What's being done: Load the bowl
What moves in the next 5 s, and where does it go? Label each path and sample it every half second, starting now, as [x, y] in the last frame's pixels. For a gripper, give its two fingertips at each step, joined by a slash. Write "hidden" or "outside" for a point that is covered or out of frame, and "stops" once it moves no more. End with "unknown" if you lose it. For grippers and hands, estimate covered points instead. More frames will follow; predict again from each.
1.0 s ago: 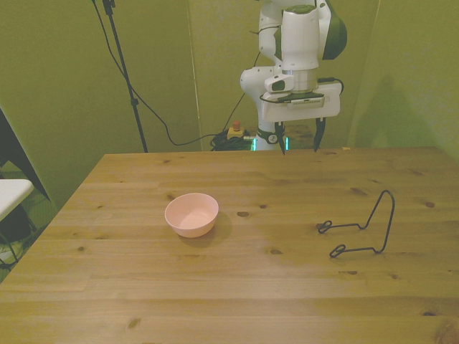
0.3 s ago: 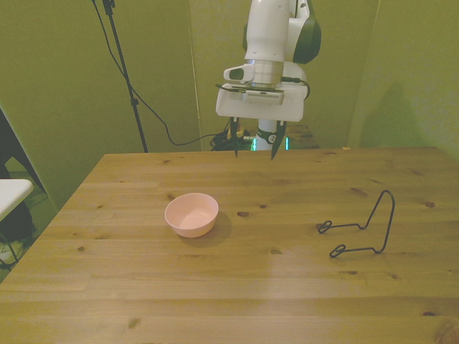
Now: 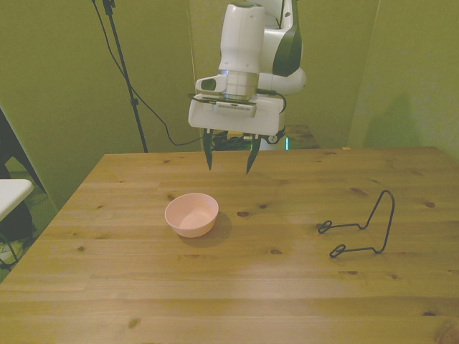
pink bowl: [191, 215] [191, 215] [191, 215] [190, 215] [189, 215] [198, 214] [253, 207] [308, 201] [342, 200] [349, 210] [358, 206]
robot gripper: [210, 171]/[247, 174] [196, 200]/[232, 204] [189, 218]/[225, 223] [197, 220]/[220, 223] [205, 221]/[216, 223] [220, 217]/[225, 219] [274, 204]/[279, 205] [328, 191]/[334, 191] [361, 186]/[368, 185] [363, 193]/[371, 191] [371, 186]/[379, 185]

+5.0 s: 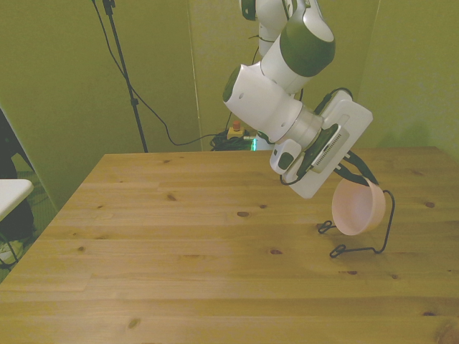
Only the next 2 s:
pink bowl: [358, 206] [359, 208] [356, 212] [351, 216] [358, 221]
robot gripper: [371, 186]/[379, 185] [370, 189]/[377, 187] [366, 193]/[375, 192] [360, 197]/[369, 196] [364, 203]/[372, 191]

